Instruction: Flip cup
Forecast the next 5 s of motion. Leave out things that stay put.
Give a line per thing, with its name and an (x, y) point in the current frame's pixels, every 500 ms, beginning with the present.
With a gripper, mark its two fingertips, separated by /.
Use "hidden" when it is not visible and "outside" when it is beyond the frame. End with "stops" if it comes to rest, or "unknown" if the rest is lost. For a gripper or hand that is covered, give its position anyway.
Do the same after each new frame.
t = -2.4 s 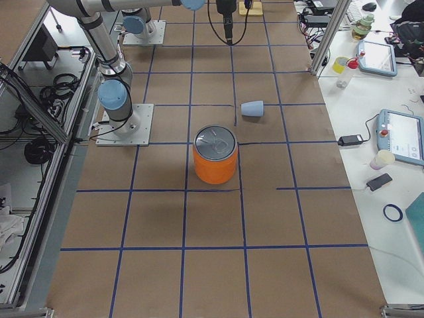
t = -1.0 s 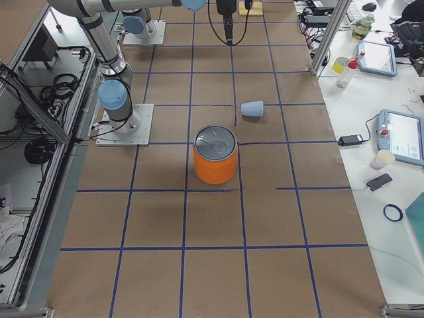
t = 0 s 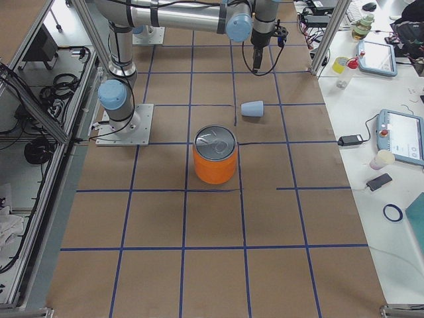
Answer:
light blue cup: (252, 109) (252, 109) (252, 109) (252, 109) (252, 96) (252, 83) (248, 68) (243, 61) stops
left gripper: (255, 74)/(255, 65) (255, 87)/(255, 77) (255, 101)/(255, 90) (255, 114)/(254, 102) (257, 100)/(253, 90) (259, 85)/(252, 76) (255, 68)/(244, 63) (250, 59)/(237, 57) (247, 56)/(233, 56) (247, 58)/(233, 58) (247, 53)/(231, 53)

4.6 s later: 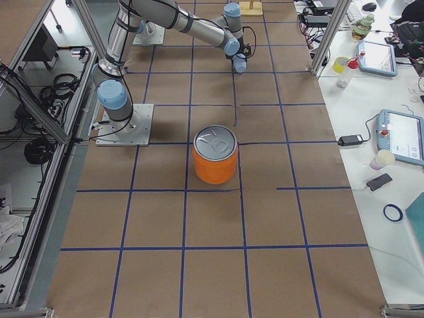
left gripper: (246, 58)/(233, 58) (247, 52)/(231, 52) (246, 44)/(228, 44) (236, 32)/(217, 31) (232, 36)/(217, 32) (229, 40)/(217, 33) (227, 40)/(219, 34) (225, 39)/(221, 34) (228, 38)/(226, 34) (234, 36)/(232, 32) (239, 34)/(238, 31)
right gripper: outside outside outside outside outside (239, 27)/(243, 26) (239, 36)/(244, 35) (240, 45)/(245, 44) (241, 51)/(245, 50) (242, 53)/(246, 53) (243, 55)/(247, 56)

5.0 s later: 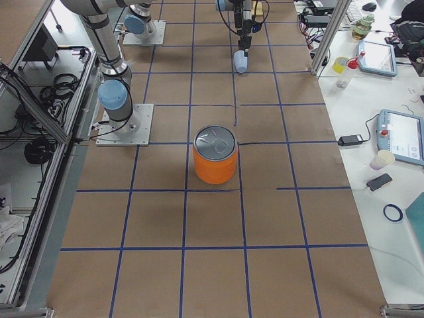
light blue cup: (240, 62) (245, 55) (250, 48) (251, 38) (253, 26) (257, 18) (259, 20) (258, 24) stops
right gripper: (243, 56)/(246, 56) (247, 50)/(250, 50) (251, 43)/(254, 45) (252, 34)/(255, 36) (253, 23)/(254, 25) (257, 15)/(256, 19) (259, 19)/(258, 23) (258, 22)/(257, 26) (256, 20)/(255, 23) (253, 13)/(252, 16) (250, 7)/(249, 9)

